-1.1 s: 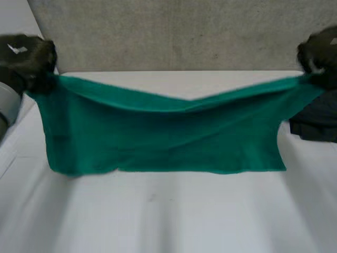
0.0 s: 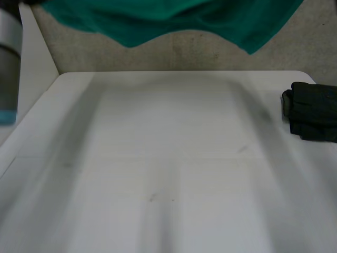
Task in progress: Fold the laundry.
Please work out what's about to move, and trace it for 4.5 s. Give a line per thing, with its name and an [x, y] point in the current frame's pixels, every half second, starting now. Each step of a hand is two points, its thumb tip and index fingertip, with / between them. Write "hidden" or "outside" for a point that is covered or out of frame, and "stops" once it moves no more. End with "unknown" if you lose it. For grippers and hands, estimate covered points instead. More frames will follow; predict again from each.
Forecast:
green towel: [175, 8] [176, 62] [177, 116] [175, 147] [169, 143] [162, 139] [182, 162] [175, 153] [182, 144] [181, 144]
left robot hand: outside outside outside [67, 146]/[73, 135] [65, 134]/[70, 123] [63, 122]/[67, 112] [60, 204]/[71, 189] [67, 148]/[73, 137] [85, 115]/[90, 71] [77, 146]/[86, 96]
right robot hand: outside outside outside [270, 165]/[256, 141] [269, 170]/[260, 150] [267, 175]/[263, 160] [321, 194]/[309, 183] [290, 152]/[281, 141] [283, 113]/[274, 77] [289, 142]/[273, 102]

